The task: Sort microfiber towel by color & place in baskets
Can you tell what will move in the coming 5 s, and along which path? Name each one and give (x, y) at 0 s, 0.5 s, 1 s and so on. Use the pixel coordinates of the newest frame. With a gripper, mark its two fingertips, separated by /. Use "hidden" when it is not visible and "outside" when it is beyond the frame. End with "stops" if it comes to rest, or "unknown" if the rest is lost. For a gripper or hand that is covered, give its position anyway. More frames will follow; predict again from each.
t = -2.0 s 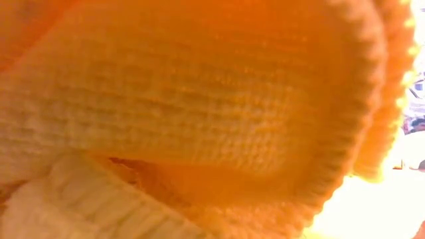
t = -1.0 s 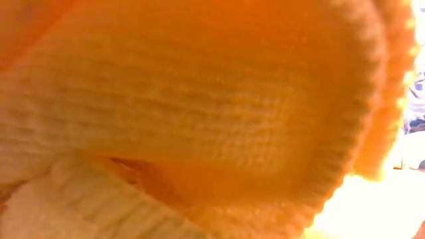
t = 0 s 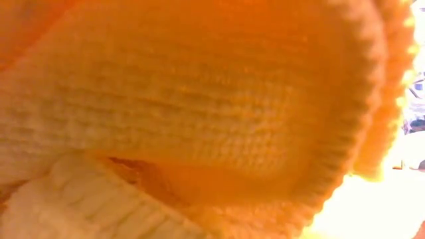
yellow microfiber towel: (209, 123) (209, 123) (209, 123) (204, 123) (191, 125) (188, 125) (188, 125) (188, 125) (188, 125) (194, 123) (194, 123)
teal microfiber towel: hidden hidden hidden hidden hidden hidden hidden hidden (349, 133) (296, 146) hidden

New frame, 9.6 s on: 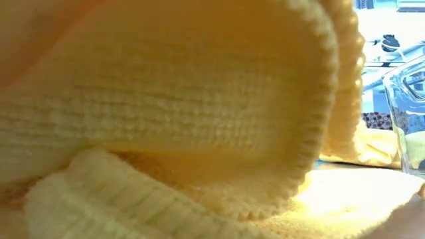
yellow microfiber towel: (194, 123) (194, 123) (194, 123) (194, 123) (194, 123) (194, 123) (194, 123) (193, 123) (197, 125) (203, 132) (205, 137)

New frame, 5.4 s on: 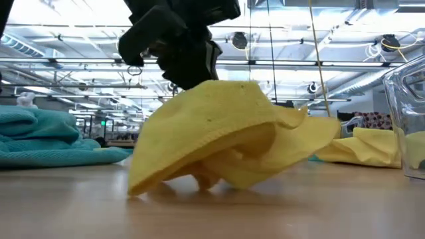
yellow microfiber towel: (222, 135) (251, 147) (256, 142) (245, 126) (248, 117) (261, 98) (275, 69) (289, 55) (302, 51) (313, 56) (317, 81)
left gripper: outside outside outside outside outside outside (197, 3)/(205, 5) (192, 12)/(200, 13) (185, 26)/(194, 26) (183, 31)/(193, 30) (184, 30)/(194, 29)
right gripper: (216, 117)/(222, 115) (234, 75)/(240, 73) (251, 52)/(255, 49) (269, 42)/(267, 39) (267, 37)/(264, 32) (273, 19)/(270, 15) outside outside (312, 7)/(309, 4) (318, 23)/(315, 19) (318, 44)/(312, 38)

